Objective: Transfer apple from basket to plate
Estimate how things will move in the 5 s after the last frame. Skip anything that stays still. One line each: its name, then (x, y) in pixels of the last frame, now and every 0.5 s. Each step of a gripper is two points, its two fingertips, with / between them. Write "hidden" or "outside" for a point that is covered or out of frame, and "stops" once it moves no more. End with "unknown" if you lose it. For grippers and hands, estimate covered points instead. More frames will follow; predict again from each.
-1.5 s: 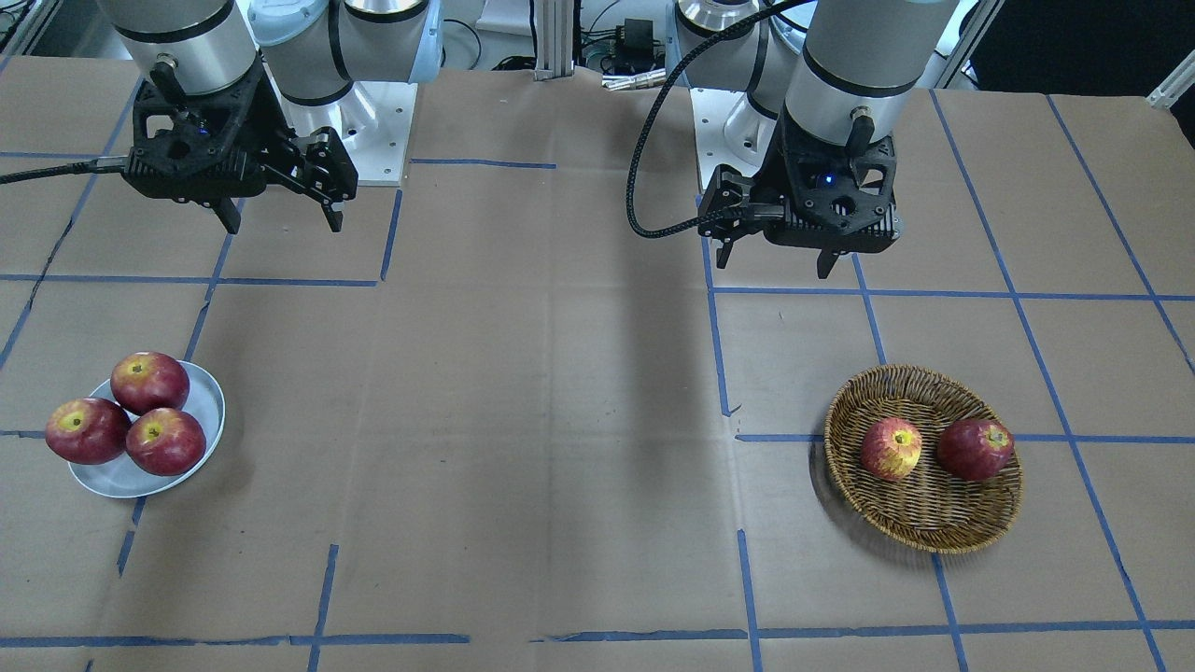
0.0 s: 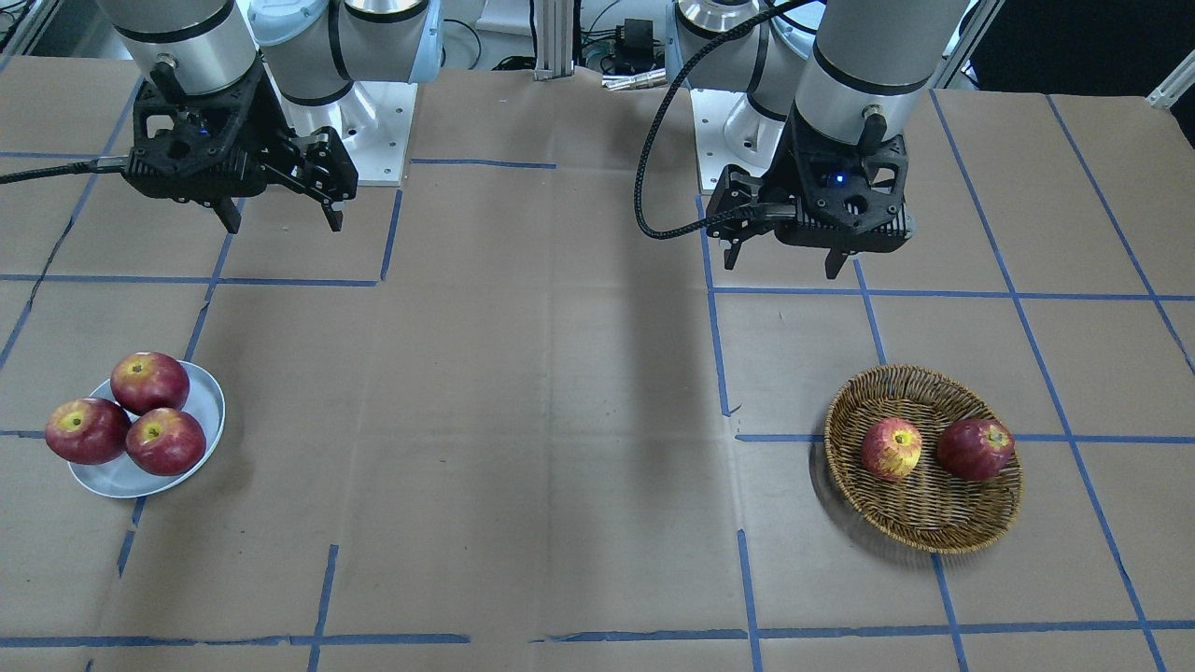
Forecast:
red-yellow apple: (891, 448) (891, 448) (891, 448) (891, 448) (891, 448) (891, 448) (891, 448) (892, 448) (894, 448) (863, 433) (827, 415)
robot's left gripper: (823, 273)/(732, 264) (840, 276)/(751, 270) (853, 283)/(767, 279) (903, 357)/(820, 352) (940, 442)/(868, 429) (928, 461)/(860, 448) (918, 463)/(853, 450) (908, 468)/(846, 455) (906, 470)/(858, 461) (902, 453)/(865, 446) (846, 424)/(809, 423)

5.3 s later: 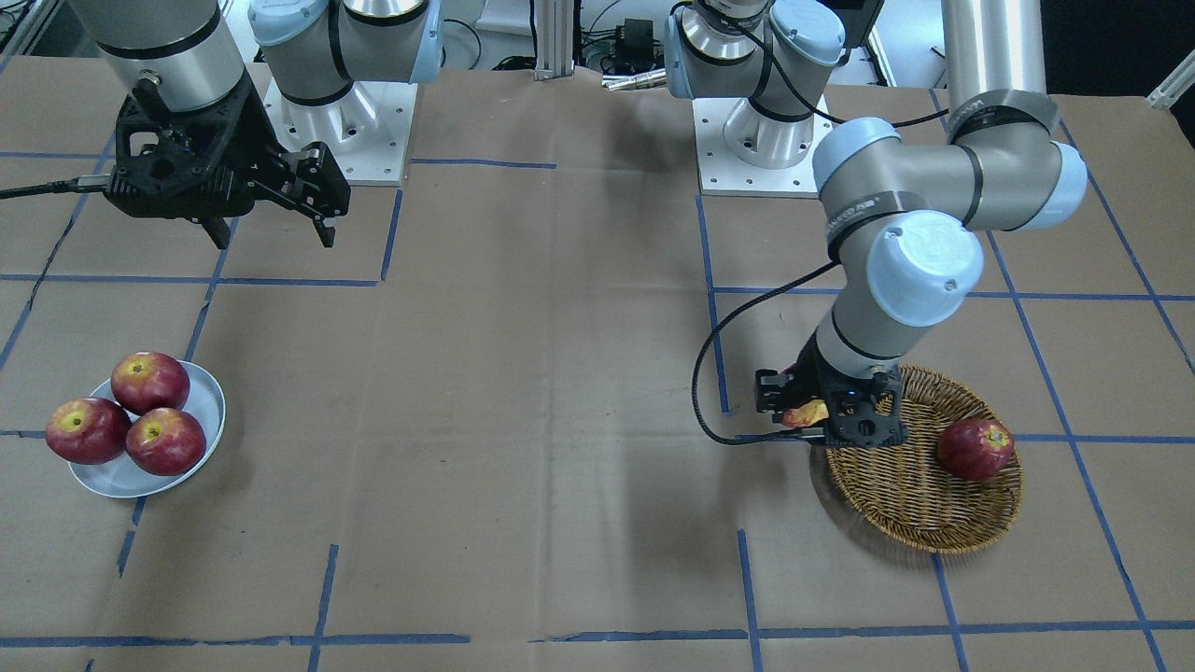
red-yellow apple: (807, 405) hidden hidden hidden hidden hidden hidden (540, 429) stops
robot's left gripper: (771, 410)/(733, 411) (630, 406)/(592, 410) (574, 424)/(538, 428) (562, 436)/(527, 439) (563, 439)/(523, 442) (571, 439)/(514, 443) (579, 431)/(506, 434) (667, 357)/(581, 354) (773, 262)/(679, 251) (810, 259)/(715, 249) (808, 269)/(714, 259)
robot's right gripper: (327, 241)/(231, 242) (327, 241)/(231, 242) (326, 241)/(231, 242) (327, 241)/(231, 242) (327, 241)/(231, 242) (326, 241)/(231, 242) (326, 241)/(231, 242) (325, 241)/(230, 242) (326, 241)/(230, 242) (333, 247)/(237, 247) (440, 299)/(352, 296)

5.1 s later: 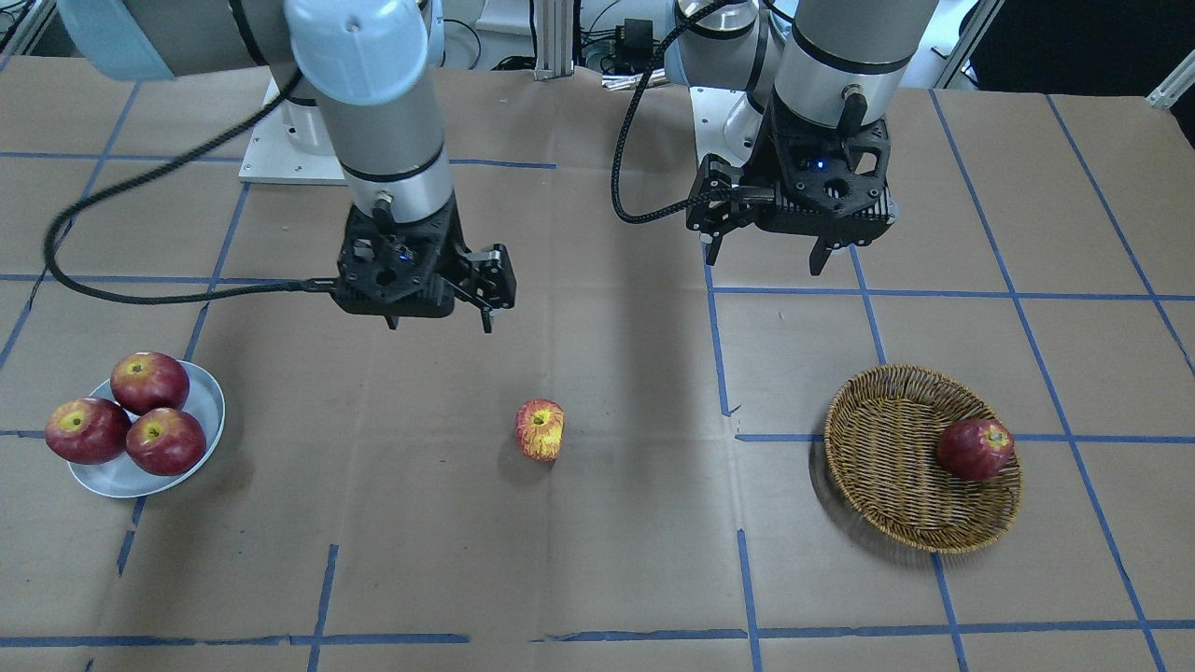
red-yellow apple: (540, 429) (540, 429) (540, 429) (539, 429) (515, 432) (490, 436) (372, 417) (228, 393) (125, 380) (111, 384) (109, 391)
robot's left gripper: (807, 270)/(713, 260) (807, 273)/(713, 263) (805, 273)/(713, 264) (814, 282)/(724, 269) (820, 284)/(729, 270) (827, 288)/(735, 274) stops
robot's right gripper: (479, 322)/(394, 318) (555, 388)/(479, 382) (579, 422)/(509, 418) (576, 430)/(510, 426) (565, 433)/(504, 429) (536, 441)/(496, 438) (403, 425)/(358, 422) (237, 387)/(190, 386) (139, 382)/(92, 384) stops

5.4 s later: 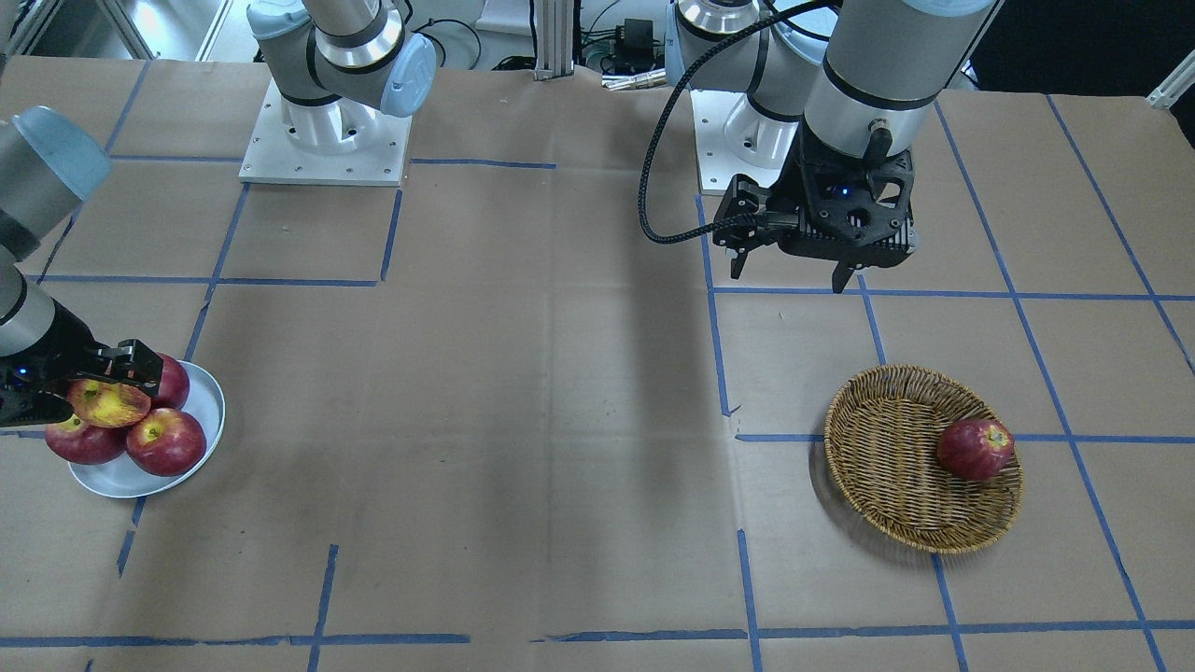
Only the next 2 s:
robot's right gripper: (148, 391)/(83, 396) (129, 390)/(44, 395) (138, 328)/(41, 333) (255, 251)/(162, 253) (318, 220)/(226, 222)

